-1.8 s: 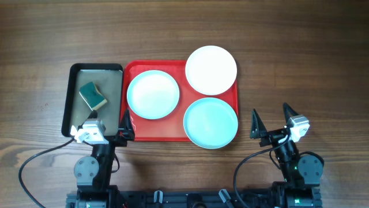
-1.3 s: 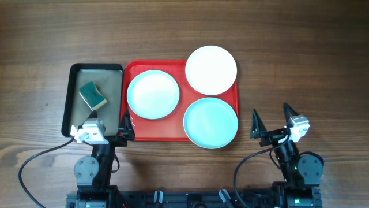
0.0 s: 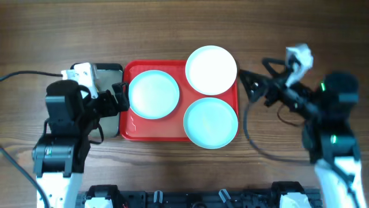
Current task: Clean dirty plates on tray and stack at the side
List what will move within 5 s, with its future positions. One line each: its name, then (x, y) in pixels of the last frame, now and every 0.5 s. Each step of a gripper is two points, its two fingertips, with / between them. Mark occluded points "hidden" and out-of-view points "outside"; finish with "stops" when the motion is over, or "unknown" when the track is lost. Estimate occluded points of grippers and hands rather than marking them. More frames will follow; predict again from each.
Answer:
green and yellow sponge: hidden hidden hidden (93, 96) (94, 97) (95, 98) (95, 99) (100, 100) (125, 100) (151, 100) (155, 99)
robot's left gripper: (94, 88)/(125, 84) (101, 85)/(130, 79) (89, 96)/(105, 86) (86, 95)/(101, 85) (88, 100)/(96, 93) (88, 96)/(92, 93) (93, 100)/(98, 97) (96, 99)/(96, 99) (122, 82)/(122, 82) (146, 94)/(146, 94) (139, 101)/(139, 101)
robot's right gripper: (238, 71)/(260, 59) (165, 89)/(186, 78) (177, 78)/(188, 76) (176, 90)/(180, 90) (177, 91)/(177, 91) (177, 91)/(177, 91) (177, 90)/(177, 90) (174, 89)/(175, 89) (174, 92)/(175, 92) stops

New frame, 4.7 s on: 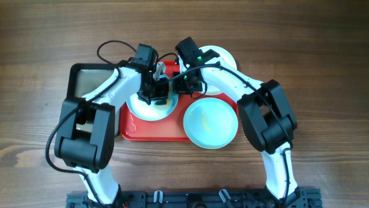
green and yellow sponge: (161, 99) (152, 98) (143, 97) (140, 95) (127, 89) (101, 83) (101, 83) (112, 82) (123, 81) (127, 81) (127, 82)
light blue plate: (152, 96) (151, 96) (149, 96) (150, 96) (155, 93) (164, 81) (174, 62) (219, 66) (267, 73) (272, 98) (272, 98)
robot's left gripper: (165, 97)/(166, 97) (142, 97)/(142, 97) (165, 106)/(165, 106) (151, 86)/(151, 86) (111, 67)/(111, 67) (101, 75)/(101, 75) (101, 75)/(101, 75) (101, 75)/(101, 75) (126, 74)/(126, 74) stops
robot's right gripper: (176, 91)/(176, 91) (175, 92)/(175, 92) (175, 92)/(175, 92) (175, 92)/(175, 92) (176, 94)/(177, 94) (183, 73)/(183, 73) (186, 62)/(186, 62) (192, 73)/(192, 73) (305, 91)/(305, 91) (276, 95)/(283, 100) (233, 120)/(241, 120)

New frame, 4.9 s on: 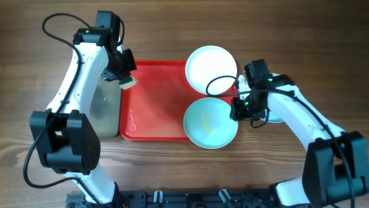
green and yellow sponge: (127, 81) (127, 82) (131, 84) (141, 90) (158, 105) (163, 105) (161, 98) (150, 92) (138, 87) (126, 88) (114, 89)
turquoise plate: (210, 123) (188, 120) (170, 110) (158, 99) (157, 100) (157, 99) (156, 98) (155, 100) (154, 102) (160, 95) (167, 89)
robot's left gripper: (127, 74)/(127, 74) (127, 74)/(127, 74) (127, 73)/(127, 73) (143, 81)/(143, 81) (168, 106)/(168, 106) (140, 92)/(140, 92) (163, 110)/(163, 110) (161, 84)/(161, 84) (140, 87)/(140, 87) (106, 83)/(107, 82) (106, 83)/(107, 82)
robot's right gripper: (232, 117)/(240, 117) (229, 124)/(230, 124) (185, 98)/(190, 99) (182, 98)/(183, 98) (182, 99)/(183, 99) (180, 99)/(180, 99) (180, 100)/(180, 100) (180, 99)/(180, 99) (179, 101)/(179, 101) (183, 86)/(183, 85) (190, 65)/(190, 65)

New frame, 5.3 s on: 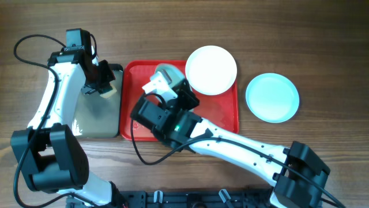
green and yellow sponge: (107, 90) (111, 91) (121, 87) (123, 86) (123, 86) (123, 86) (123, 85) (138, 92) (159, 101) (162, 96) (175, 93)
turquoise plate: (171, 86) (252, 74) (272, 92) (272, 98) stops
white plate: (211, 70) (211, 70) (211, 70) (209, 73) (202, 89) (198, 95) (191, 93) (176, 95) (163, 101) (164, 97) (167, 89)
robot's left gripper: (106, 83)/(107, 83) (108, 84)/(108, 84) (122, 78)/(122, 78) (122, 78)/(122, 78) (122, 78)/(122, 78) (122, 78)/(122, 78) (122, 77)/(122, 77) (137, 78)/(137, 78) (166, 103)/(166, 103) (152, 88)/(152, 88) (180, 98)/(180, 98)
robot's right gripper: (186, 79)/(186, 78) (276, 69)/(276, 69) (291, 105)/(300, 113) (223, 66)/(234, 70) (195, 102)/(203, 103) (213, 93)/(222, 94) (221, 102)/(226, 103) (189, 97)/(189, 97) (187, 97)/(187, 97) (188, 94)/(188, 94) (189, 91)/(190, 91)

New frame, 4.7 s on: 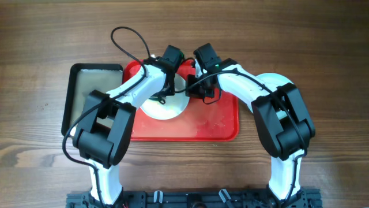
green and yellow sponge: (163, 94) (178, 93) (180, 94) (172, 90) (164, 95) (147, 89) (145, 88) (115, 76) stops
white plate: (164, 96) (168, 87) (169, 86) (165, 91) (163, 97) (161, 96) (160, 96) (177, 80) (190, 75) (197, 71) (180, 85)
robot's left gripper: (158, 92)/(158, 92) (164, 79)/(164, 79) (183, 99)/(183, 99) (162, 83)/(162, 83) (179, 97)/(179, 97) (149, 96)/(149, 96) (145, 84)/(145, 84) (114, 69)/(115, 69) stops
robot's right gripper: (188, 94)/(188, 94) (190, 90)/(190, 90) (190, 91)/(190, 91) (188, 95)/(188, 95) (188, 99)/(188, 100) (185, 100)/(186, 100) (185, 98)/(185, 98) (205, 76)/(205, 76) (205, 73)/(205, 73) (210, 68)/(210, 68) (209, 69)/(209, 69)

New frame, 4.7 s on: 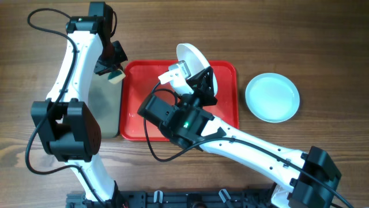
green and yellow sponge: (116, 76) (116, 76) (116, 76) (103, 81) (101, 97) (101, 112) stops
white plate: (197, 70) (168, 95) (242, 83) (268, 93) (271, 96) stops
robot's left gripper: (114, 69)/(115, 69) (114, 69)/(115, 69) (114, 69)/(115, 69) (111, 70)/(111, 70) (98, 104)/(98, 104) (72, 72)/(102, 61) (75, 68)/(105, 56) (75, 68)/(105, 56) (75, 68)/(105, 56) (78, 66)/(109, 55) (81, 86)/(115, 85)
robot's right gripper: (210, 68)/(210, 68) (187, 89)/(187, 89) (265, 71)/(266, 71) (296, 100)/(302, 106) (269, 79)/(290, 90) (282, 63)/(307, 73) (299, 86)/(331, 99) (273, 92)/(310, 84) (250, 111)/(281, 103) stops

